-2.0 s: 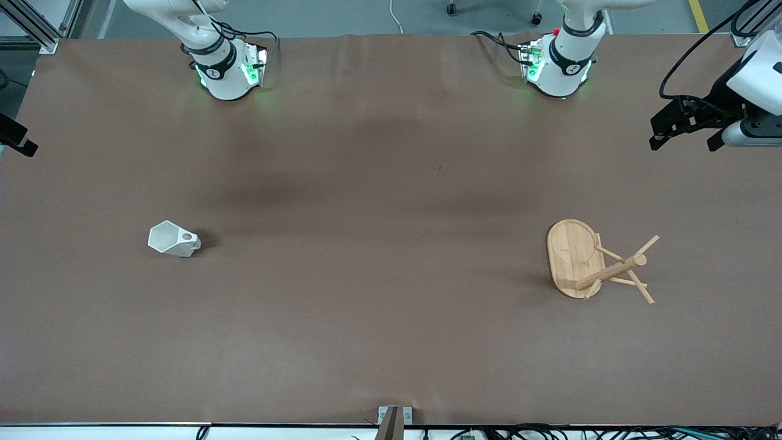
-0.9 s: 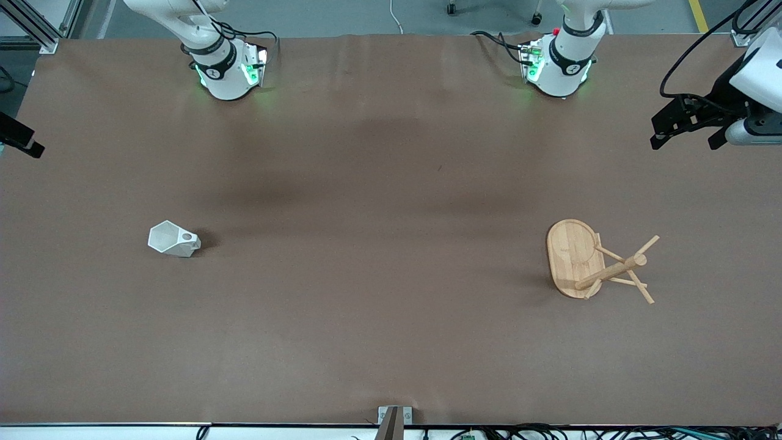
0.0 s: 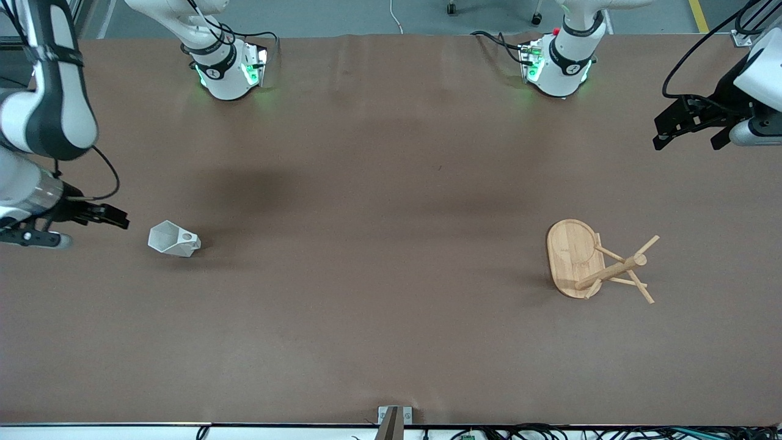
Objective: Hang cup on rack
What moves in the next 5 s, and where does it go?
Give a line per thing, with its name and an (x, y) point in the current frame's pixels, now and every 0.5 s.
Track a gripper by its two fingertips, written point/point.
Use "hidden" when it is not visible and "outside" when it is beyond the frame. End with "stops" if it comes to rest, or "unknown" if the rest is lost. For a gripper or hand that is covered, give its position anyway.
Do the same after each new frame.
white faceted cup: (174, 240) (174, 240) (174, 240) (174, 240) (175, 241) (184, 240) (241, 216) (330, 182) (392, 156) (412, 148) (417, 149)
robot's left gripper: (658, 146)/(711, 146) (669, 147)/(722, 145) (668, 150)/(720, 147) (662, 153)/(714, 151) (661, 154)/(713, 152) (661, 155)/(713, 153) (649, 155)/(702, 155) (627, 158)/(679, 166) (571, 134)/(615, 163) (483, 87)/(517, 125) (440, 82)/(466, 121)
robot's right gripper: (87, 221)/(124, 224) (128, 236)/(161, 239) (144, 235)/(172, 237) (153, 237)/(167, 238) (157, 239)/(159, 239) (164, 243)/(166, 243) (233, 219)/(234, 218) (332, 185)/(333, 184) (391, 156)/(391, 156) (411, 148)/(411, 147) (411, 152)/(412, 151)

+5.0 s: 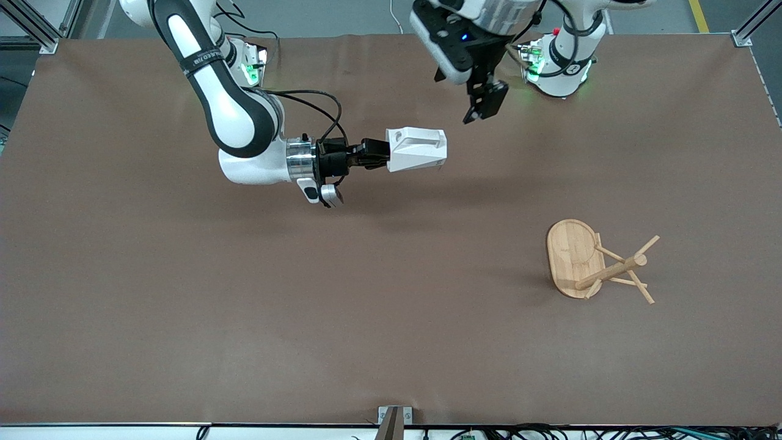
white faceted cup: (417, 149) (417, 149) (417, 149) (417, 149) (416, 150) (415, 153) (418, 158) (424, 167) (449, 191) (480, 206) (519, 210)
robot's left gripper: (439, 83)/(466, 121) (419, 112)/(434, 150) (423, 123)/(434, 162) (424, 130)/(432, 170) (423, 136)/(430, 170) (423, 137)/(429, 168) (429, 142)/(435, 173) (435, 149)/(445, 180) (460, 170)/(480, 198) (474, 177)/(505, 198) (515, 183)/(551, 199)
robot's right gripper: (411, 152)/(412, 151) (412, 152)/(412, 151) (412, 152)/(412, 151) (412, 152)/(412, 151) (411, 154)/(411, 154) (411, 155)/(411, 155) (410, 156)/(411, 149) (394, 168)/(394, 158) (303, 207)/(307, 202) (192, 215)/(215, 219) (54, 194)/(100, 197)

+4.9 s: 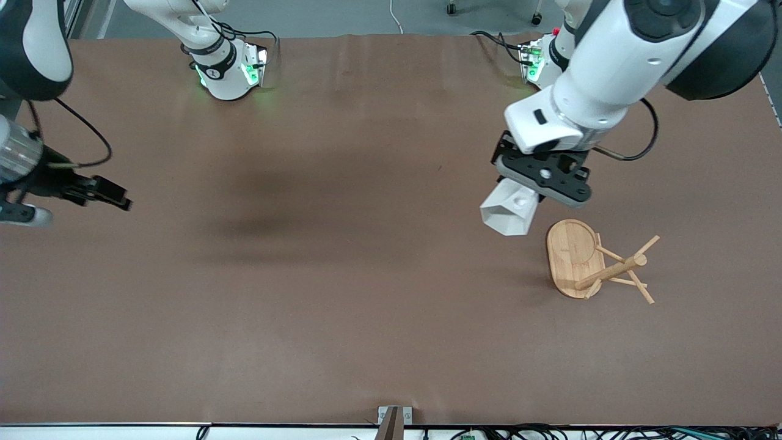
white faceted cup: (510, 208) (543, 216) (551, 218) (558, 223) (562, 231) (563, 241) (567, 247) (574, 250) (581, 253) (585, 254) (594, 261)
robot's left gripper: (504, 180)/(539, 197) (529, 188)/(564, 201) (545, 193)/(576, 204) (555, 200)/(584, 212) (559, 209)/(587, 222) (558, 220)/(586, 233) (560, 223)/(588, 236) (572, 228)/(601, 241) (574, 230)/(603, 242) (576, 232)/(604, 243) (577, 232)/(613, 247)
robot's right gripper: (81, 201)/(122, 204) outside/(38, 164) outside/(39, 163) outside/(40, 163) outside/(44, 160) outside/(45, 160) stops

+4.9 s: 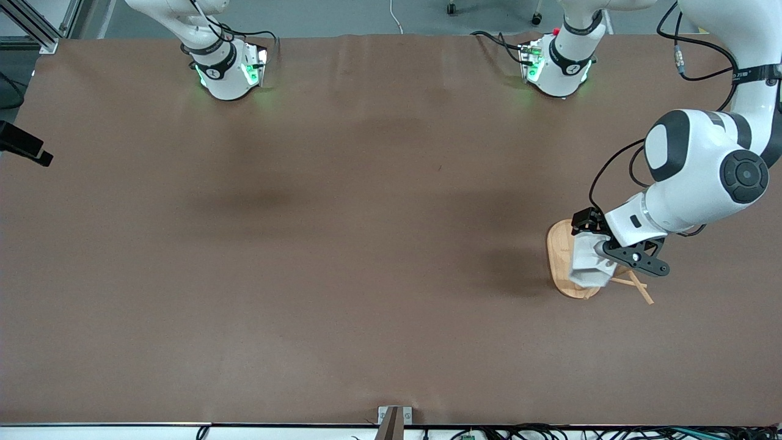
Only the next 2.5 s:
robot's left gripper: (576, 232)/(611, 246) (582, 233)/(621, 247) (610, 193)/(655, 202) (654, 167)/(706, 173) (670, 163)/(726, 169) (659, 147)/(714, 147)

